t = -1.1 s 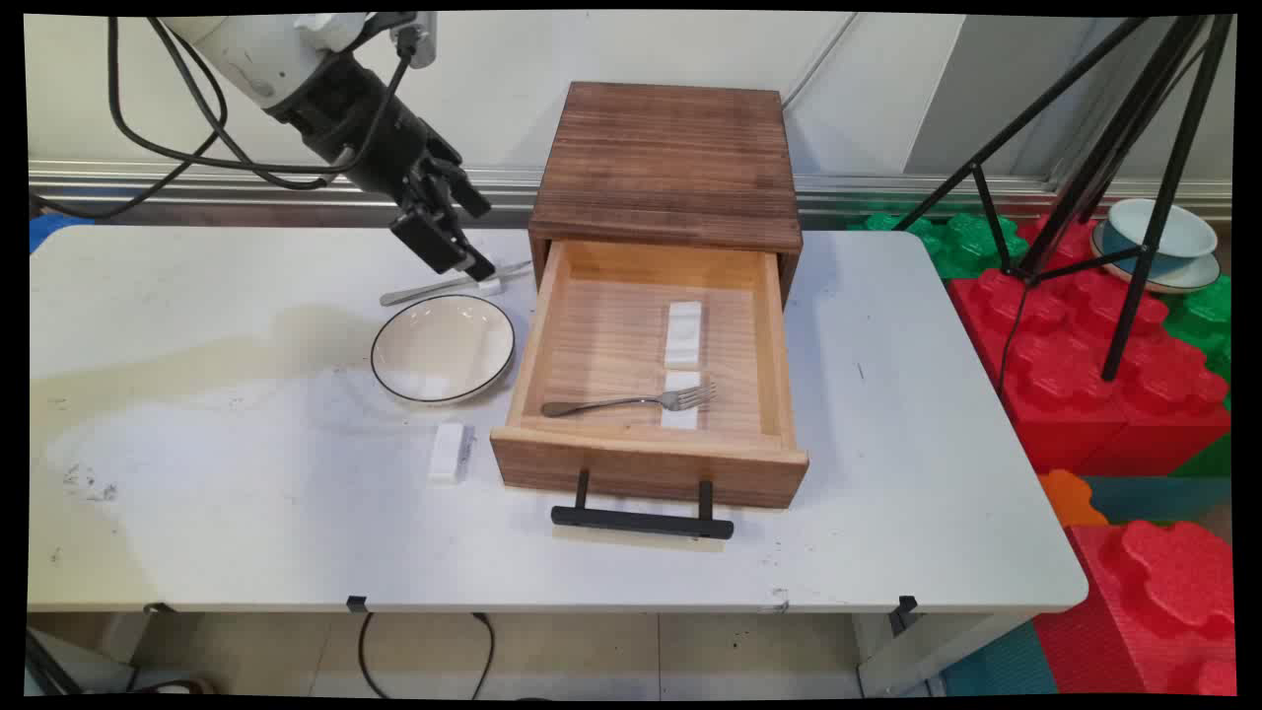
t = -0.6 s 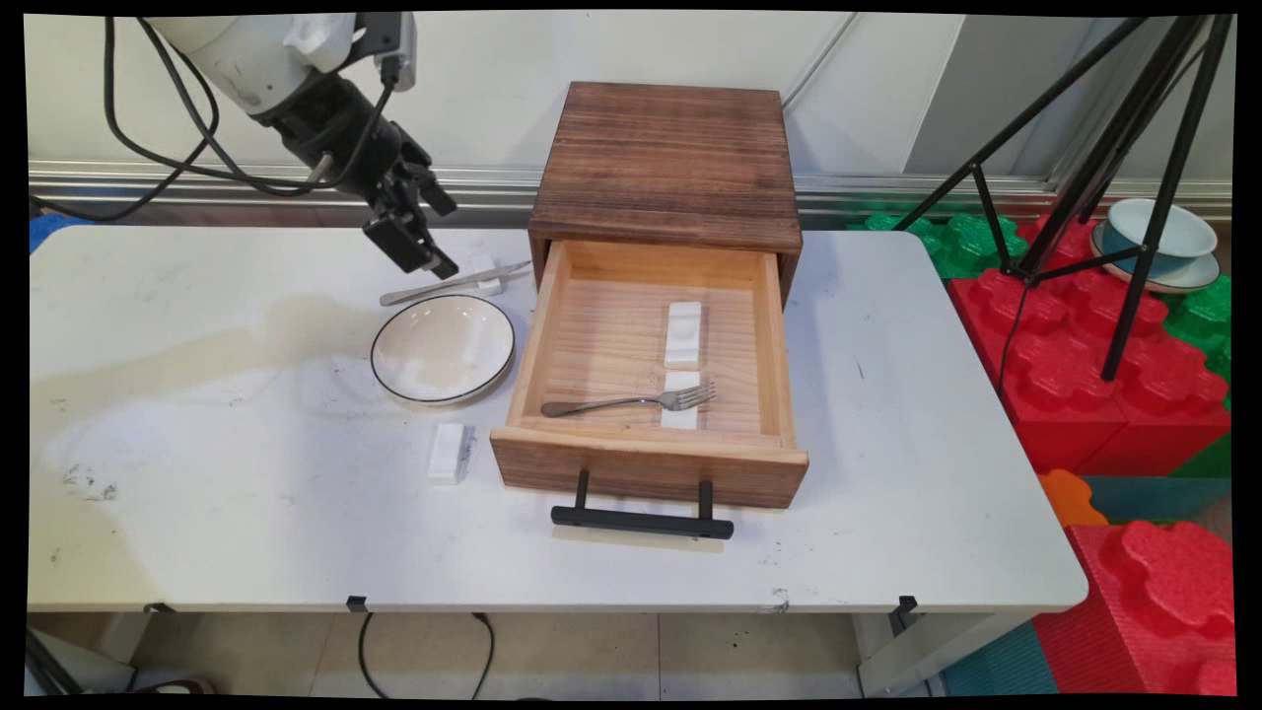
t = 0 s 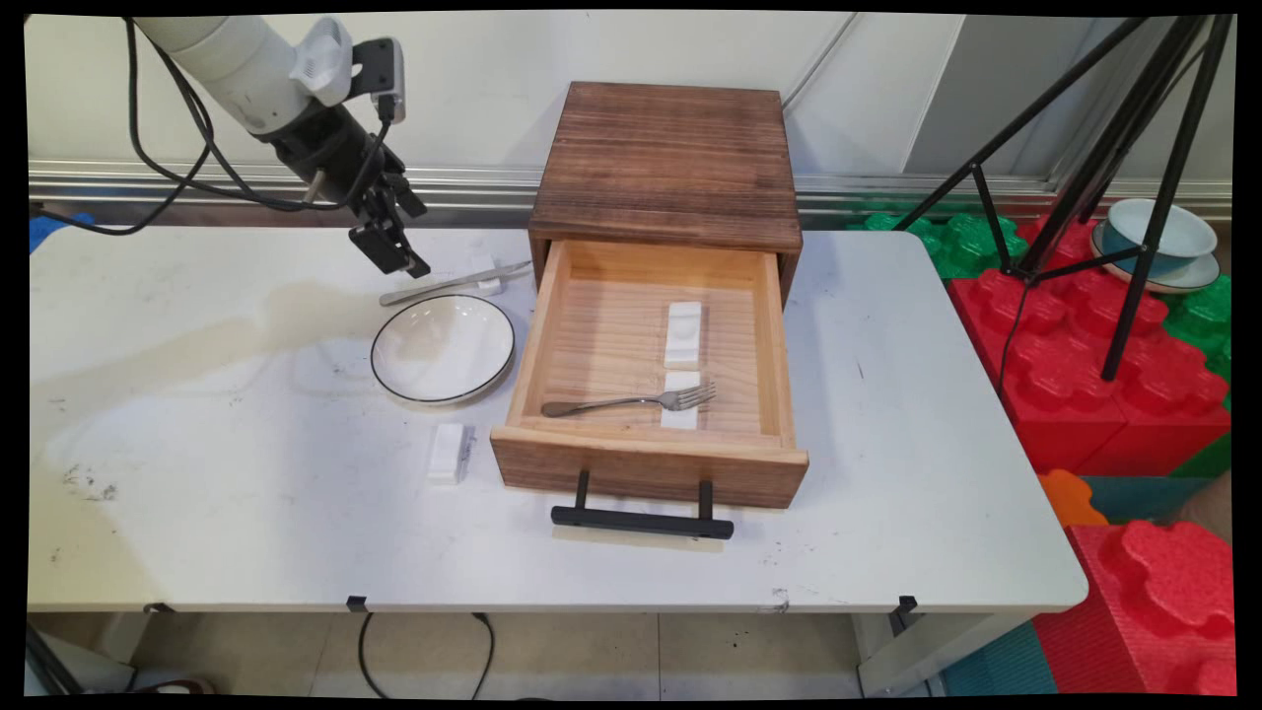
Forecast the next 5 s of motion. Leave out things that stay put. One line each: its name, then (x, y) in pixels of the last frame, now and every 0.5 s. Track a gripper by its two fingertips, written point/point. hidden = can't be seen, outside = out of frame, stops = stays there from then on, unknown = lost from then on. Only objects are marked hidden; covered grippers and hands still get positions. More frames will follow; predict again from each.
silver table knife: (455, 282) (455, 282) (455, 282) (455, 282) (455, 282) (455, 282) (455, 281) (452, 277) (442, 274) (432, 270) (423, 267)
black robot gripper: (420, 272)/(418, 213) (418, 272)/(414, 217) (420, 275)/(417, 222) (425, 281)/(425, 229) (436, 288)/(438, 237) (443, 292)/(446, 247) (447, 291)/(450, 260) (448, 282)/(448, 272) (438, 279)/(439, 270) (428, 277)/(429, 268) (418, 275)/(420, 265)

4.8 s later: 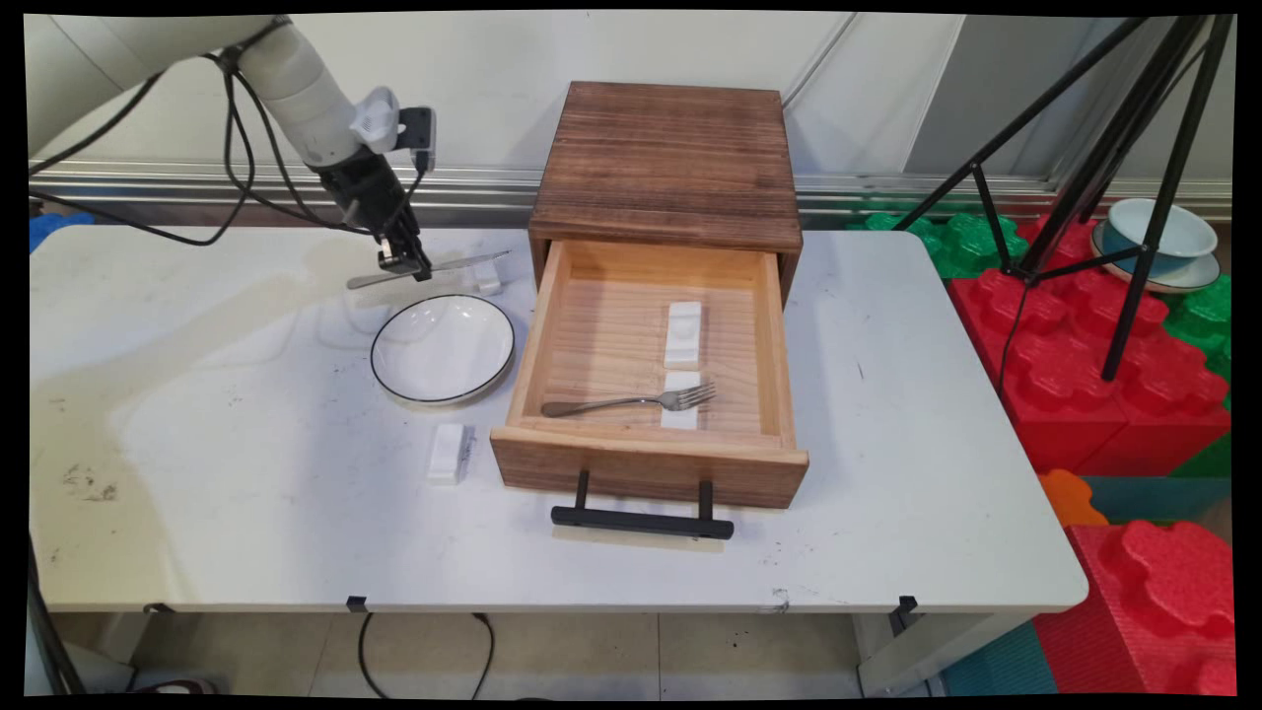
silver table knife: (426, 268) (417, 266) (412, 263) (430, 253) (483, 227) (543, 210) (600, 221) (644, 244) (654, 271) (652, 295) (647, 310)
black robot gripper: (422, 276)/(424, 266) (412, 274)/(414, 264) (406, 272)/(408, 261) (424, 263)/(426, 251) (476, 239)/(478, 227) (536, 224)/(538, 210) (589, 235)/(591, 222) (630, 260)/(630, 246) (645, 285)/(643, 273) (644, 307)/(643, 295) (640, 321)/(639, 310)

